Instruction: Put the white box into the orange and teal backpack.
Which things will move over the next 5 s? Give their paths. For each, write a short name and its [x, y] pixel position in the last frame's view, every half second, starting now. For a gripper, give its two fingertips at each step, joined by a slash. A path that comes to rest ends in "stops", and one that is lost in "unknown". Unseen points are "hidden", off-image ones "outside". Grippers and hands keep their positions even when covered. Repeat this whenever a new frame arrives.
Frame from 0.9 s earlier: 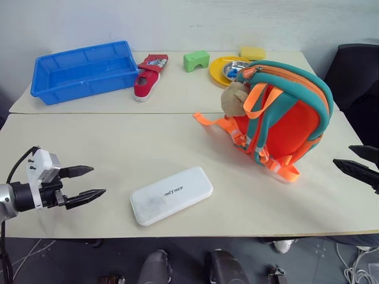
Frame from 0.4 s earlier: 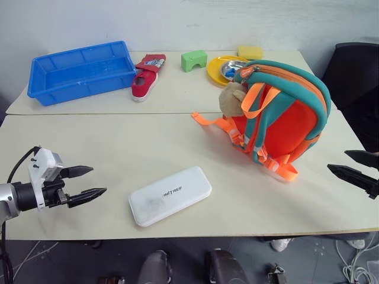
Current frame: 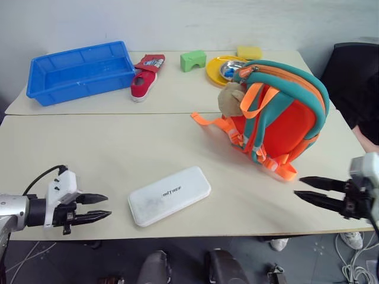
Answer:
white box: [171, 195] [176, 193] [185, 186] [192, 180] [194, 179] [196, 178] [196, 177] [175, 146] [159, 120] [156, 97] [196, 73]
orange and teal backpack: [279, 114] [279, 114] [279, 114] [279, 114] [279, 114] [287, 117] [287, 116] [285, 114] [288, 110] [288, 106] [277, 137]
beige plush bear zipper charm: [235, 99] [235, 99] [235, 99] [235, 99] [235, 99] [242, 101] [242, 101] [240, 100] [244, 93] [241, 88] [238, 140]
left gripper: [108, 198]/[112, 212] [140, 208]/[141, 211] [147, 193]/[147, 196] [151, 180]/[151, 182] [147, 182]/[149, 182] [170, 181]/[172, 177] [181, 181]/[183, 179] [164, 155]/[166, 152] [152, 133]/[153, 128] [152, 111]/[152, 105] [176, 99]/[178, 92]
right gripper: [298, 179]/[293, 192] [239, 176]/[238, 177] [223, 174]/[223, 176] [230, 178]/[230, 180] [232, 179]/[232, 182] [234, 178]/[234, 181] [234, 179]/[234, 181] [276, 154]/[260, 159] [264, 120]/[250, 121] [247, 116]/[242, 112] [266, 162]/[263, 164]

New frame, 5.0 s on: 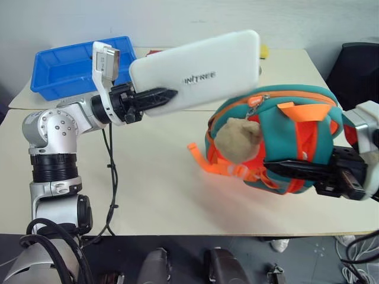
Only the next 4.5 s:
white box: [196, 73] [190, 87] [195, 93] [211, 110] [224, 122] hidden hidden hidden hidden hidden
orange and teal backpack: [277, 137] [278, 141] [282, 143] [287, 141] [288, 141] [287, 140] [286, 139] [283, 139] [282, 135] [281, 132]
beige plush bear zipper charm: [238, 140] [244, 144] [248, 144] [249, 143] [244, 141] [241, 136] [239, 131] [229, 137] [214, 143] [198, 149]
left gripper: [176, 99]/[178, 92] [168, 107]/[169, 102] [172, 111]/[174, 106] [193, 117]/[194, 121] [214, 120]/[213, 134] [222, 113]/[220, 136] [230, 105]/[227, 139] [228, 121]/[225, 152] [212, 132]/[210, 152] [196, 144]/[194, 153]
right gripper: [266, 162]/[263, 164] [272, 164]/[269, 167] [272, 170]/[269, 173] [273, 162]/[271, 164] [268, 160]/[265, 161] [262, 160]/[258, 162] [255, 161]/[252, 163] [257, 161]/[254, 163] [266, 156]/[263, 157] [275, 151]/[272, 152]

